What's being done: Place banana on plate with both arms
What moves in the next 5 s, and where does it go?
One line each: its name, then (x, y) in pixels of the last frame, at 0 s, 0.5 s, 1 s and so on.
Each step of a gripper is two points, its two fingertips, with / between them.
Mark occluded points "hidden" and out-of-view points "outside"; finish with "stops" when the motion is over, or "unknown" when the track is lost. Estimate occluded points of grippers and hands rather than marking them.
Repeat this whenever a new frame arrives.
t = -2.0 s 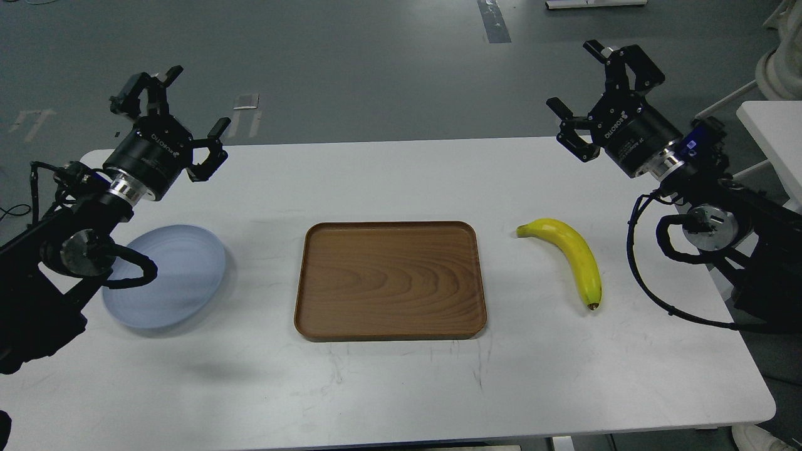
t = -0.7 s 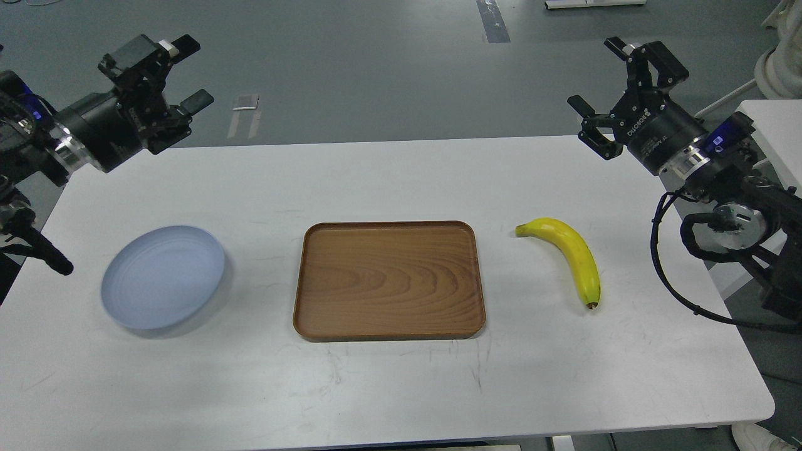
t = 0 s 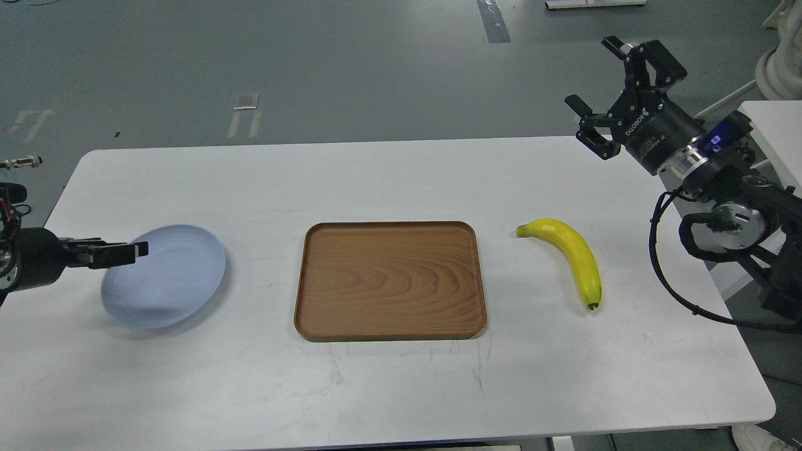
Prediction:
light blue plate: (164, 277) (164, 277) (164, 277) (164, 277) (169, 274) (177, 250) (291, 198) (435, 240) (434, 255) (408, 267) (400, 271)
robot's left gripper: (148, 246)/(104, 244) (137, 256)/(92, 256) (132, 271)/(93, 273) (117, 281)/(116, 281) (114, 273)/(114, 273) (126, 240)/(126, 240) (246, 173)/(246, 173) (393, 205)/(393, 205) (393, 224)/(393, 224) (370, 236)/(370, 236) (363, 240)/(360, 239)
robot's right gripper: (611, 37)/(574, 91) (612, 37)/(574, 91) (612, 37)/(575, 92) (612, 37)/(575, 92) (612, 38)/(575, 92) (619, 36)/(581, 90) (626, 5)/(586, 64) outside outside/(568, 3) outside/(575, 4) outside/(577, 4)

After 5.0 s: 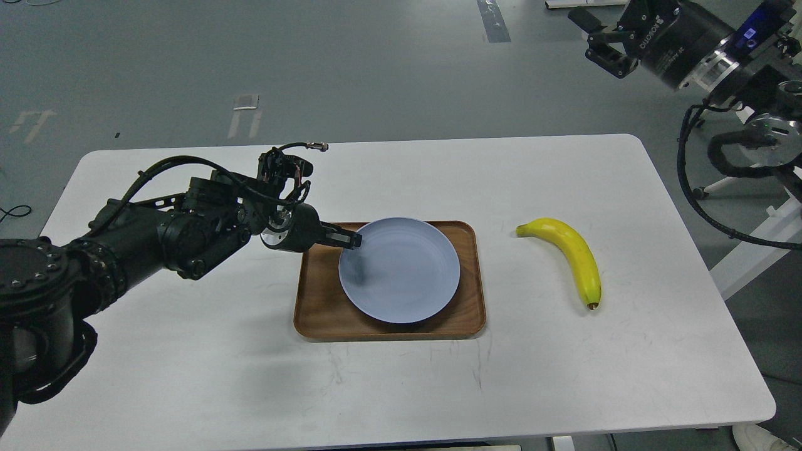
yellow banana: (570, 253) (570, 253) (570, 253) (570, 253) (570, 253) (570, 253) (570, 253) (564, 241) (465, 204) (422, 238) (417, 242)
robot's left gripper: (364, 240)/(360, 239) (376, 228)/(340, 223) (259, 57)/(264, 105) (209, 54)/(229, 104) (208, 50)/(228, 101) (205, 50)/(226, 100) (192, 49)/(213, 99) (188, 47)/(209, 97) (180, 39)/(202, 91) (162, 34)/(187, 87) (162, 36)/(186, 88)
robot's right gripper: outside/(577, 4) outside/(588, 1) outside/(616, 50) (576, 175)/(613, 174) (569, 227)/(608, 212) (562, 242)/(600, 225) (558, 256)/(582, 245) (567, 239)/(567, 239) (456, 196)/(456, 196) (416, 237)/(417, 237) (418, 239)/(420, 237)

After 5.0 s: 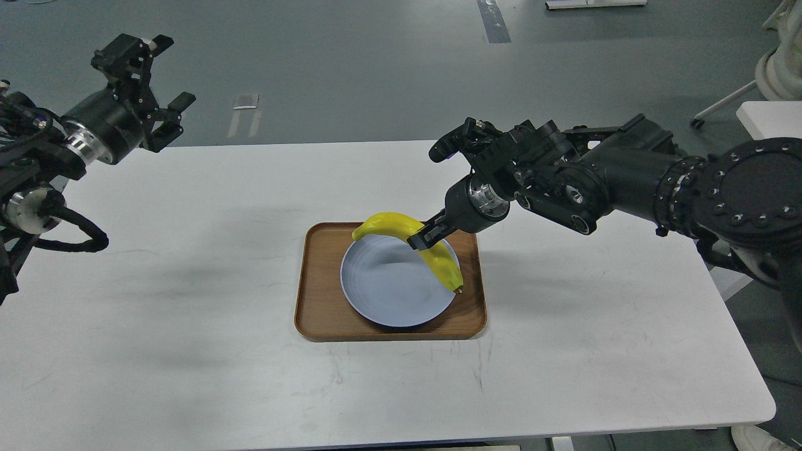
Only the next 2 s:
yellow banana: (417, 242) (424, 244) (415, 254) stops
robot's right gripper: (418, 239)/(420, 237) (423, 243)/(430, 239) (410, 247)/(437, 232) (381, 211)/(420, 194) (466, 39)/(481, 82)

